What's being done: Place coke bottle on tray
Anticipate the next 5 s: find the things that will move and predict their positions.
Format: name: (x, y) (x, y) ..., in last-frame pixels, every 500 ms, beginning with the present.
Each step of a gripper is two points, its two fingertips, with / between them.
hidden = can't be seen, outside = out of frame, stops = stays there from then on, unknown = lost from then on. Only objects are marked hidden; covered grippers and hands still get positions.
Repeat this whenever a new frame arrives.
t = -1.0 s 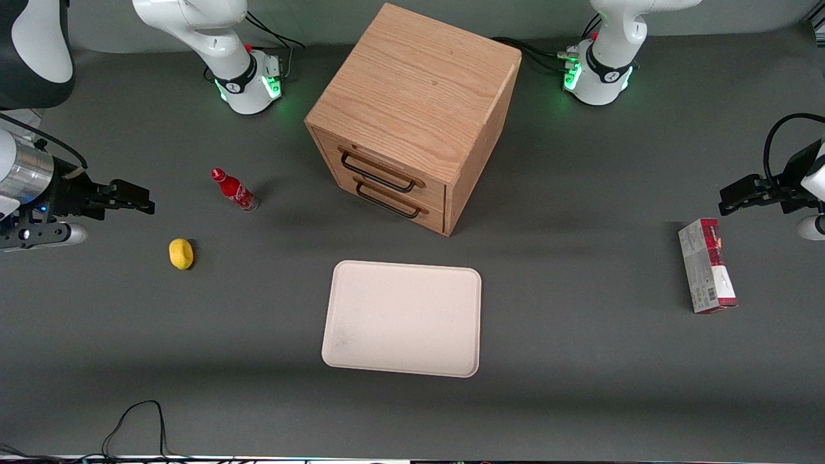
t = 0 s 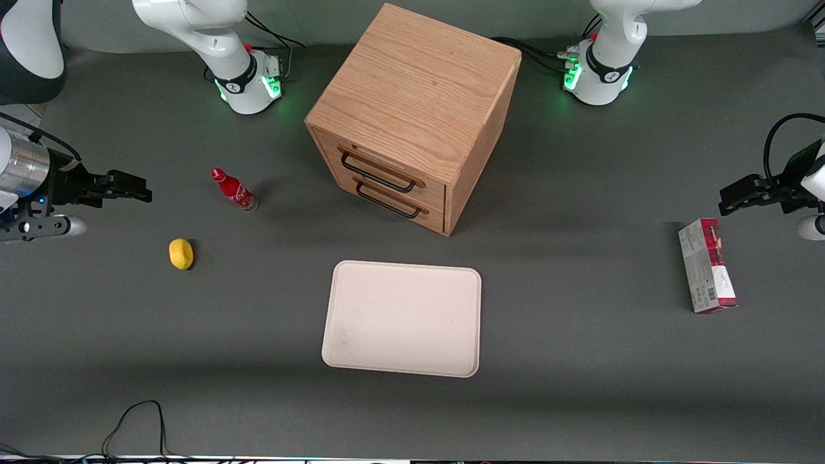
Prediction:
red coke bottle: (235, 191) (235, 191) (235, 191) (235, 191) (235, 191) (235, 191) (235, 191) (224, 194) (199, 201) (174, 208) (209, 249)
gripper: (105, 203)/(150, 198) (139, 156)/(182, 150) (146, 146)/(187, 140) (175, 171)/(213, 166) (198, 180)/(233, 175) (202, 184)/(236, 180) (213, 184)/(230, 182) (216, 185)/(227, 183) (185, 184)/(197, 183) (140, 202)/(155, 201) (141, 228)/(156, 229)

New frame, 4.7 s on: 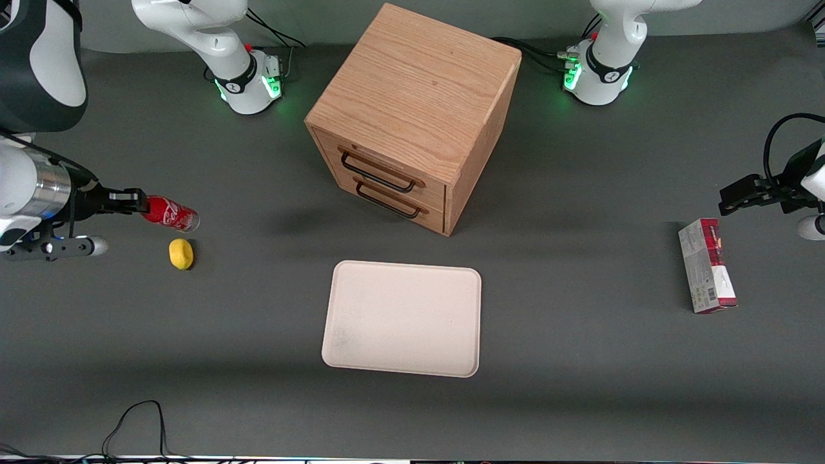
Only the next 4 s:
red coke bottle: (168, 213) (227, 264) (278, 301) (321, 321) (334, 331) stops
gripper: (134, 209)/(149, 208) (167, 248)/(181, 250) (261, 306)/(273, 311) (302, 318)/(313, 323) (318, 325)/(329, 330) (313, 326)/(332, 334) (299, 322)/(335, 336) (237, 295)/(278, 304) (152, 218)/(196, 215)

